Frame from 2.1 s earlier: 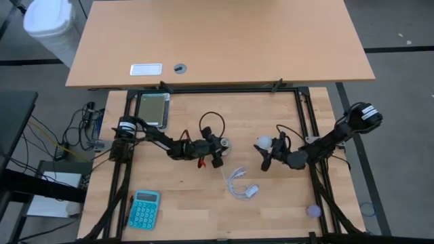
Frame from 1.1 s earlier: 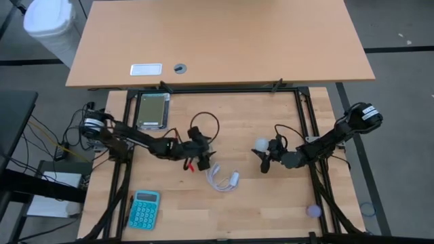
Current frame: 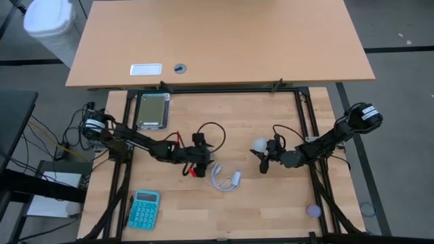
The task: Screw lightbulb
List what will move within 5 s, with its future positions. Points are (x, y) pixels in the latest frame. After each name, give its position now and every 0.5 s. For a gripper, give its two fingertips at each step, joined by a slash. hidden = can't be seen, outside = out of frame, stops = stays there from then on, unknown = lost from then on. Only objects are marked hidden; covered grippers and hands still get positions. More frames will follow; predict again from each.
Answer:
robot's left gripper: (213, 147)/(214, 161) (222, 146)/(222, 160) (222, 146)/(222, 160) (220, 147)/(221, 160) (220, 147)/(221, 160) (220, 145)/(221, 158) (221, 148)/(222, 162) (221, 155)/(218, 165) (223, 154)/(225, 165) (219, 148)/(222, 160) (220, 141)/(225, 153)
robot's right gripper: (251, 150)/(253, 144) (250, 153)/(252, 148) (252, 152)/(255, 148) (253, 152)/(256, 149) (257, 151)/(261, 147) (259, 145)/(263, 140) (251, 149)/(253, 142) (238, 171)/(239, 163) (234, 174)/(234, 165) (232, 179)/(233, 170) (231, 176)/(232, 167)

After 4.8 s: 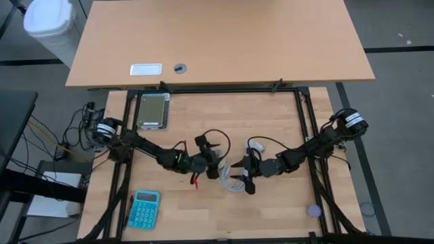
coiled white cable with switch: (233, 178) (231, 174) (233, 170) (239, 168) stops
robot's left gripper: (220, 145)/(224, 156) (219, 139)/(224, 150) (219, 139)/(224, 149) (219, 139)/(225, 150) (218, 141)/(223, 152) (213, 167)/(213, 180) (202, 171)/(200, 182) (187, 163)/(186, 172) (182, 167)/(181, 174) (176, 166)/(176, 173) (180, 172)/(178, 179)
robot's right gripper: (230, 176)/(231, 167) (228, 177)/(229, 168) (216, 178)/(218, 171) (219, 174)/(219, 174) (220, 176)/(221, 172) (238, 188)/(236, 178) (264, 182)/(260, 174) (272, 178)/(268, 171) (272, 179)/(268, 172) (275, 177)/(270, 170) (280, 174)/(275, 167)

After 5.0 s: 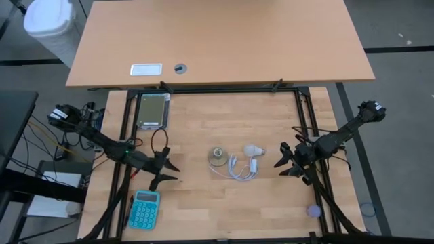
robot's left gripper: (180, 172)/(178, 179) (180, 176)/(177, 183) (179, 175)/(176, 181) (178, 173)/(176, 180) (169, 164)/(165, 171) (167, 164)/(163, 170) (166, 163)/(162, 169) (166, 159)/(163, 165) stops
robot's right gripper: (280, 174)/(275, 167) (280, 174)/(276, 168) (284, 172)/(279, 165) (284, 172)/(279, 166) (284, 172)/(279, 166) (280, 167)/(276, 160) stops

